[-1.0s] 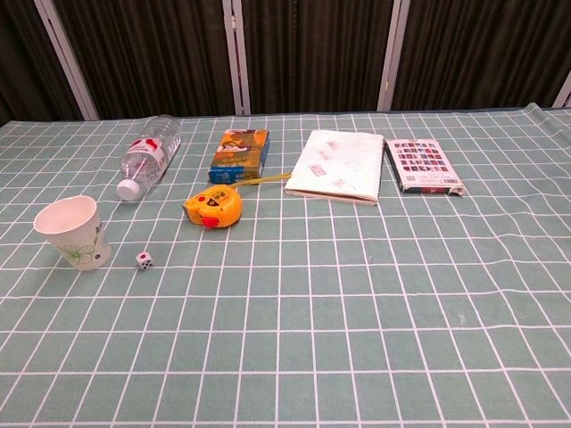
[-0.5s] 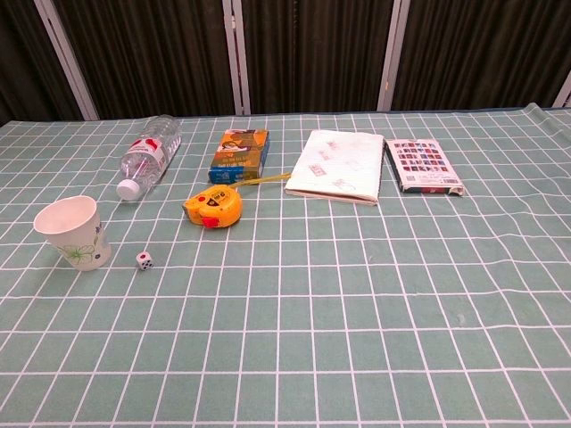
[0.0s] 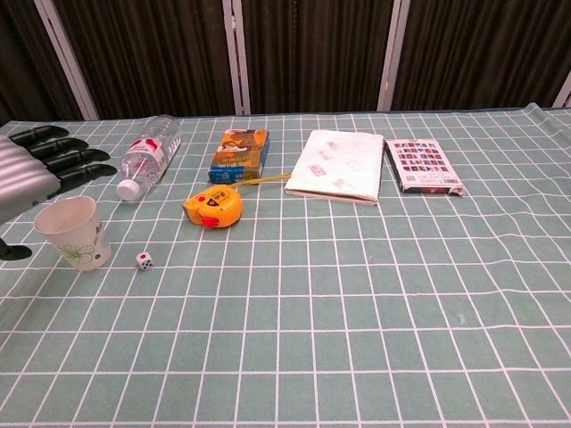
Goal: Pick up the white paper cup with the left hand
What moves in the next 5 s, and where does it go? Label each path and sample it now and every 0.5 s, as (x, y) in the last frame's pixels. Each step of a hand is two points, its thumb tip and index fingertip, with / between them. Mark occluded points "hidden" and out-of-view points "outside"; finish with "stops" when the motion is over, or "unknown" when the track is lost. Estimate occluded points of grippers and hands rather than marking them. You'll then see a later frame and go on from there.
white paper cup with flower print: (75, 234) (75, 234) (70, 229) (66, 213) (60, 228) (66, 226) (66, 226) (59, 233) (76, 214) (124, 195) (147, 219)
five-fingered robot hand: (30, 252)/(116, 170) (54, 252)/(139, 198) (53, 249)/(111, 205) (62, 231)/(71, 190) (47, 243)/(75, 200) (33, 242)/(95, 154) (45, 259)/(113, 189) (49, 262)/(90, 220) (74, 233)/(94, 194) (122, 197)/(123, 156) (145, 217)/(142, 179)

